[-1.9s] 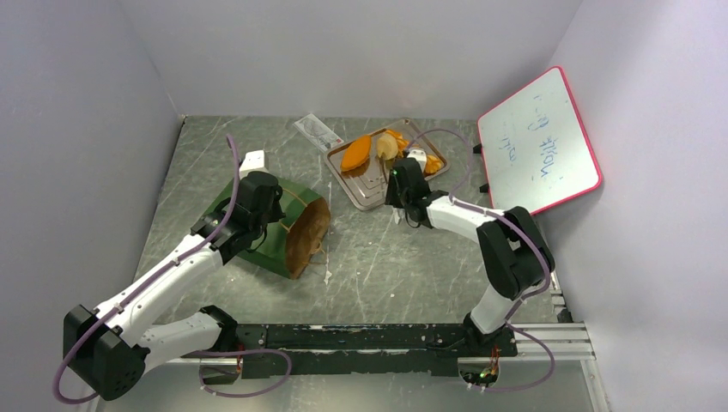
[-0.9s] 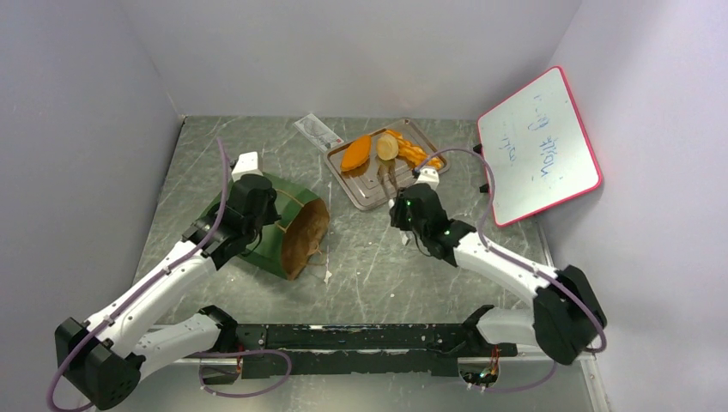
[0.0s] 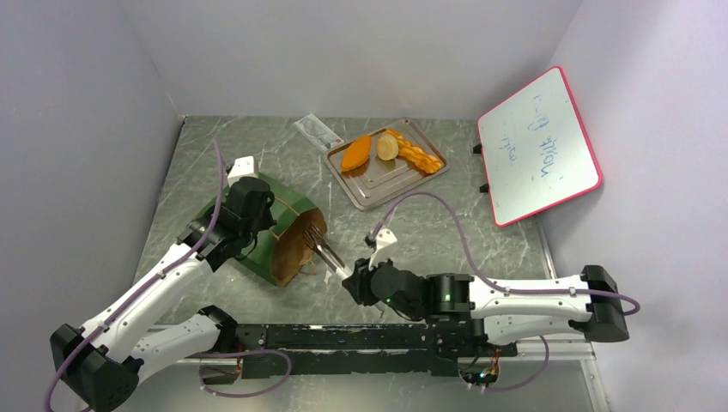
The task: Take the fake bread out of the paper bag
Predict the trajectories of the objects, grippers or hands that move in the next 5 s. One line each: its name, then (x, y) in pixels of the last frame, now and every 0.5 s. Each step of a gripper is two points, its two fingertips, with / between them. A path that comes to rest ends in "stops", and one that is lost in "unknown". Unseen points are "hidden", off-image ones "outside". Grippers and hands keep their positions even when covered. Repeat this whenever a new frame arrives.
metal tongs with white handle: (340, 269) (315, 271) (302, 248) (301, 241) (300, 238) (303, 237) (306, 237) (324, 254) (333, 265) (336, 269) (337, 268)
robot's left gripper: (263, 210)/(267, 209) (263, 208)/(266, 208) (262, 208)/(266, 207) (264, 207)/(268, 207) (266, 208)/(269, 207) (268, 209)/(271, 208) (267, 208)/(271, 207) (271, 202)/(274, 201) (276, 194)/(279, 193) stops
robot's right gripper: (344, 281)/(352, 277) (316, 281)/(324, 277) (304, 253)/(313, 252) (303, 248)/(311, 249) (302, 245)/(310, 246) (298, 242)/(303, 243) (304, 242)/(307, 242) (327, 260)/(331, 260) (337, 271)/(341, 271) (340, 276)/(346, 276) (340, 275)/(347, 274)

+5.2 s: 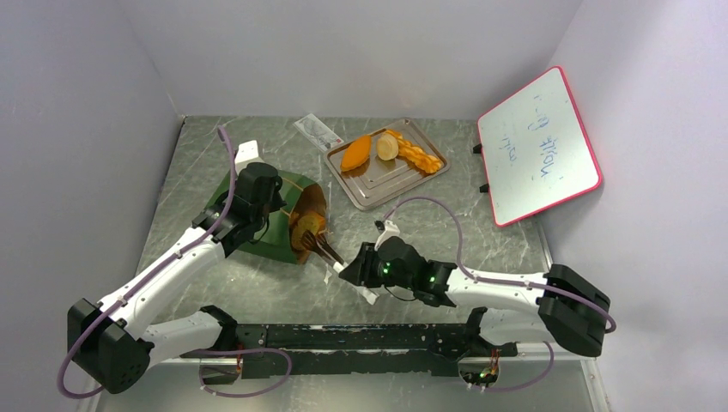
green paper bag: (265, 217) (265, 216) (265, 214) (265, 214) (265, 215) (261, 212) (248, 207) stops
metal tongs with white handle: (338, 267) (341, 265) (346, 262) (346, 253) (345, 245) (320, 244) (311, 228) (319, 228) (337, 235) (366, 229) (388, 209)
speckled bread slice: (307, 230) (310, 227) (313, 221) (315, 211) (316, 202) (298, 199) (286, 187) (289, 188) (306, 192) (340, 184) (377, 168)
pale croissant: hidden hidden hidden hidden (300, 224) (291, 225) hidden (283, 213) hidden hidden hidden
robot's right gripper: (342, 273)/(349, 273) (345, 274)/(352, 274) (349, 268)/(355, 268) (351, 263)/(358, 263) (348, 253)/(355, 253) (319, 249)/(326, 248) (308, 235)/(315, 235) (318, 232)/(325, 232) (339, 241)/(345, 241) (367, 240)/(374, 241) (388, 212)/(394, 215)

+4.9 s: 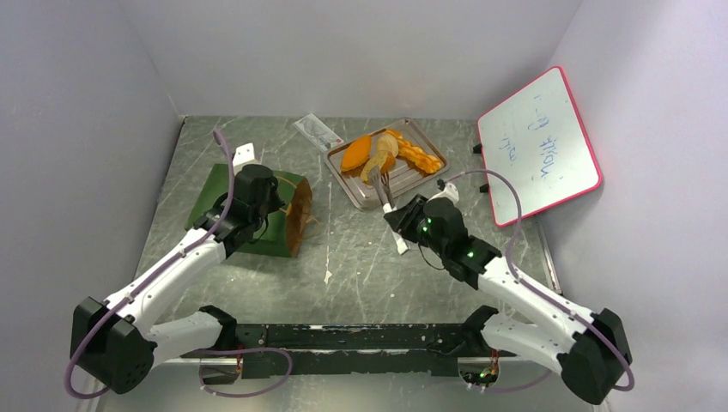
metal tongs with white handle: (389, 209) (381, 208) (386, 210) (393, 211) (373, 225) (345, 243) (323, 256) (311, 248) (308, 239) (303, 235) (300, 231)
robot's left gripper: (272, 192)/(276, 191) (274, 193)/(278, 192) (275, 193)/(278, 192) (275, 193)/(278, 192) (275, 193)/(278, 192) (276, 197)/(279, 197) (277, 198)/(280, 197) (277, 198)/(281, 198) (279, 200)/(283, 200) stops
robot's right gripper: (388, 216)/(394, 219) (382, 213)/(387, 217) (384, 215)/(391, 221) (393, 215)/(400, 222) (392, 222)/(398, 226) (346, 249)/(353, 250) (325, 266)/(332, 267) (314, 251)/(321, 253) (311, 247)/(319, 250) (306, 241)/(313, 245) (302, 238)/(309, 241)

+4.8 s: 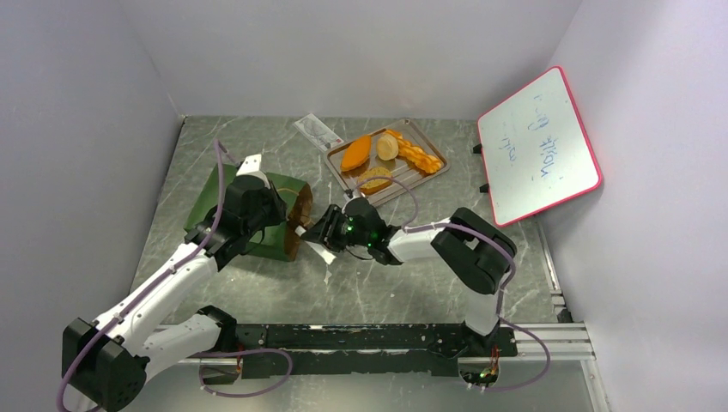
metal tongs with white handle: (300, 231) (300, 232) (318, 235) (344, 240) (375, 224) (398, 198) (400, 182) (398, 186) (395, 192) stops
pale croissant: hidden hidden hidden (307, 214) (343, 187) (380, 163) (385, 152) (382, 154) stops
robot's left gripper: (283, 204)/(286, 204) (281, 204)/(284, 204) (274, 202)/(277, 201) (270, 198)/(273, 197) (267, 198)/(271, 197) (267, 197)/(271, 196) (271, 201)/(275, 200) stops
robot's right gripper: (303, 236)/(310, 241) (304, 238)/(309, 242) (321, 241)/(326, 244) (346, 245)/(351, 248) (378, 234)/(384, 236) (401, 199)/(408, 203) (398, 184)/(404, 188) (400, 195)/(406, 198) (392, 200)/(398, 204) stops

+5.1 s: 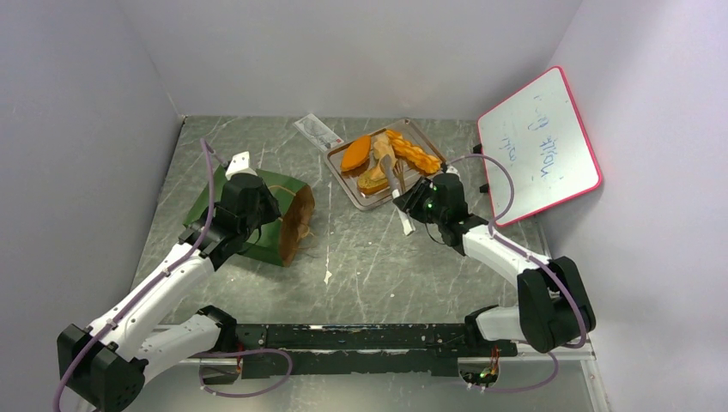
metal tongs with white handle: (397, 195) (399, 192) (400, 187) (394, 190) (367, 216) (340, 244) (315, 260) (295, 270) (283, 271) (274, 271) (271, 271)
pale croissant: (381, 159) (380, 158) (383, 157) (398, 159) stops
robot's left gripper: (274, 202)/(278, 201) (275, 203)/(278, 202) (275, 203)/(278, 202) (276, 204)/(279, 203) (275, 204)/(278, 204) (266, 212)/(269, 211) (255, 233)/(258, 232) (256, 232)/(259, 231) (261, 231)/(264, 230) (266, 233)/(269, 231) (270, 232)/(273, 231)
robot's right gripper: (396, 200)/(404, 205) (398, 196)/(407, 202) (400, 190)/(409, 195) (400, 189)/(409, 194) (386, 200)/(394, 203) (340, 258)/(348, 258) (321, 276)/(328, 274) (294, 272)/(301, 271) (287, 276)/(295, 277) (279, 274)/(288, 275) (278, 275)/(289, 277)

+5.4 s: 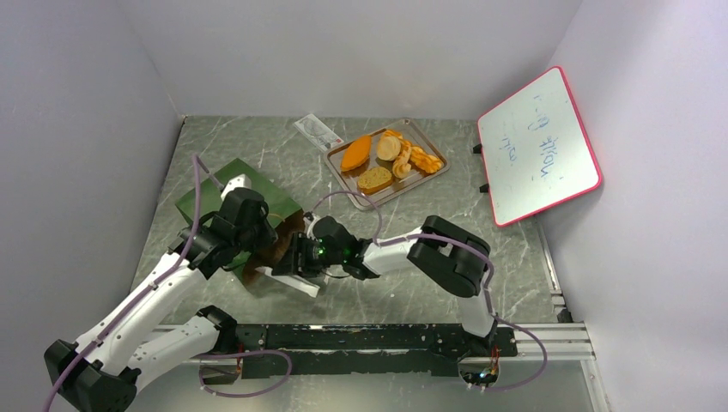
green paper bag: (241, 220) (251, 218) (265, 218) (269, 219) (269, 217) (268, 210) (266, 204) (252, 199) (245, 195) stops
metal tongs with white handle: (268, 271) (279, 269) (295, 269) (312, 272) (323, 276) (327, 282) (332, 287) (338, 282) (336, 276) (326, 271) (318, 267)
robot's left gripper: (273, 234)/(276, 233) (277, 235)/(280, 234) (273, 232)/(276, 231) (268, 230)/(272, 228) (274, 210)/(276, 208) (274, 197)/(277, 195) (270, 194)/(273, 192) (258, 186)/(261, 184) (258, 182)/(261, 180) (264, 189)/(267, 187) (270, 190)/(273, 189)
robot's right gripper: (273, 272)/(284, 274) (272, 270)/(273, 271) (301, 270)/(303, 271) (313, 268)/(315, 270) (330, 275)/(331, 276) (332, 287)/(334, 288) (336, 290)/(338, 291) (341, 287)/(343, 288) (341, 283)/(343, 283) (322, 276)/(329, 276) (318, 266)/(327, 265)

